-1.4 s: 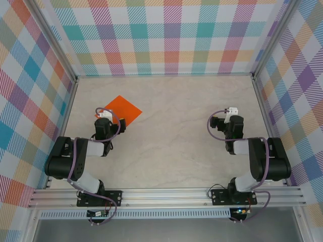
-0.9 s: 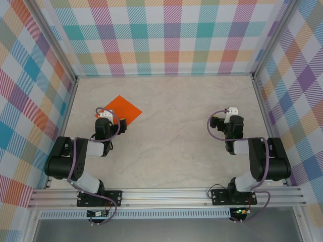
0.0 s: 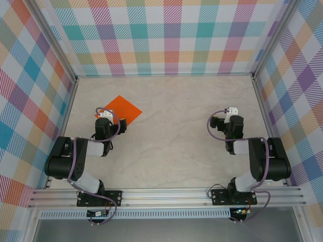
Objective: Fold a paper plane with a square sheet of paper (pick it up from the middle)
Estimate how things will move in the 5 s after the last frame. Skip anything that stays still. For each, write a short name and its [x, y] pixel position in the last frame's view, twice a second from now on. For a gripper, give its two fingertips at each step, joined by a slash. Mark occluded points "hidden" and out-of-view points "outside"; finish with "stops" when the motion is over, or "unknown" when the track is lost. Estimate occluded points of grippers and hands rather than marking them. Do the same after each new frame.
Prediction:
orange paper sheet: [119, 114] [119, 114] [119, 114] [123, 116] [136, 122] [148, 127] [152, 129] [156, 132] [164, 136] [174, 139] [180, 142]
robot's left gripper: [105, 120]/[122, 120] [106, 120]/[122, 119] [98, 109]/[115, 104] [115, 105]/[127, 96] [120, 110]/[132, 101] [150, 123]/[164, 116] [147, 120]/[162, 112] [120, 136]/[135, 127] [121, 142]/[136, 134] [126, 143]/[140, 135] [139, 143]/[153, 137]
robot's right gripper: [215, 116]/[232, 117] [212, 116]/[229, 116] [219, 109]/[235, 114] [208, 122]/[221, 130] [203, 131]/[215, 139] [200, 136]/[212, 145] [182, 138]/[195, 145] [154, 135]/[165, 139] [161, 143]/[173, 144] [175, 145]/[188, 146] [173, 136]/[185, 139]

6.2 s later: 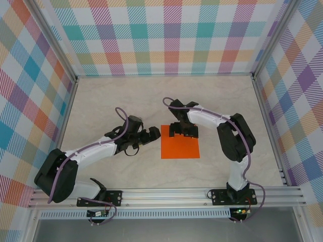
orange paper sheet: [180, 142] [180, 142] [180, 142] [180, 142] [180, 142] [176, 140] [171, 138] [158, 133] [161, 139] [165, 139] [167, 139]
robot's left gripper: [144, 141]/[159, 135] [144, 141]/[158, 135] [144, 142]/[158, 135] [143, 142]/[158, 135] [143, 142]/[157, 136] [142, 143]/[156, 136] [141, 142]/[155, 135] [141, 137]/[153, 129] [143, 143]/[155, 135] [150, 142]/[160, 136] [160, 139]/[162, 138]
robot's right gripper: [174, 136]/[191, 137] [171, 137]/[187, 138] [171, 139]/[187, 140] [172, 139]/[187, 140] [173, 139]/[186, 140] [175, 139]/[182, 140] [169, 134]/[174, 135] [160, 129]/[164, 132] [164, 134]/[172, 138] [170, 136]/[178, 141] [170, 135]/[178, 140]

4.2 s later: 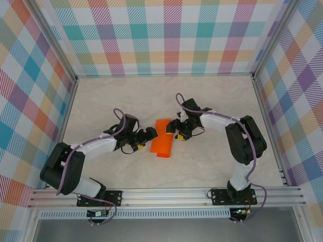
robot's left gripper: [145, 144]/[157, 136] [155, 141]/[162, 137] [161, 138]/[161, 138] [162, 137]/[162, 137] [162, 139]/[162, 139] [160, 138]/[164, 137] [151, 135]/[157, 132] [150, 136]/[156, 133] stops
robot's right gripper: [167, 133]/[175, 137] [170, 136]/[178, 140] [170, 136]/[178, 141] [172, 137]/[179, 142] [171, 137]/[177, 142] [172, 138]/[179, 142] stops

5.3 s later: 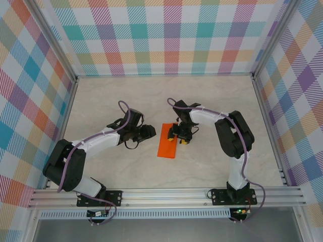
robot's left gripper: [149, 136]/[155, 134] [151, 137]/[155, 135] [159, 137]/[159, 137] [164, 137]/[164, 137] stops
robot's right gripper: [171, 140]/[181, 143] [171, 140]/[181, 143] [171, 141]/[181, 143] [171, 141]/[181, 143] [171, 141]/[181, 143] [173, 138]/[183, 140] [172, 137]/[173, 137] [171, 139]/[171, 140] [176, 144]/[176, 145] [174, 142]/[175, 142] [174, 146]/[174, 146]

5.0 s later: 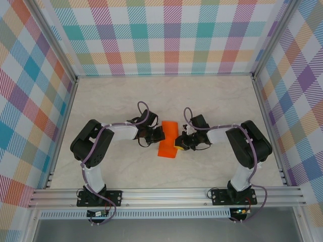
robot's right gripper: [174, 146]/[174, 146] [171, 146]/[172, 147] [173, 151]/[174, 152] [173, 152]/[173, 152] [173, 155]/[174, 155] [173, 156]/[173, 157] [172, 156]/[172, 156] [172, 157]/[173, 158] [174, 138]/[175, 138] [175, 141]/[176, 141] [173, 134]/[174, 134]

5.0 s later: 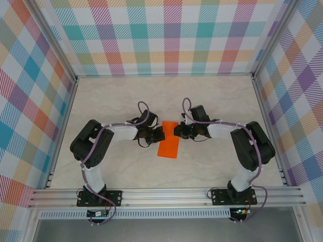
robot's right gripper: [173, 134]/[174, 134] [174, 137]/[175, 138] [176, 130]/[177, 131] [176, 132]/[177, 133] [176, 130]/[176, 130] [175, 124]/[175, 125] [176, 126]/[177, 127] [176, 123]/[177, 124] [177, 125]/[178, 126] [178, 122]/[180, 123] [171, 142]/[173, 143]

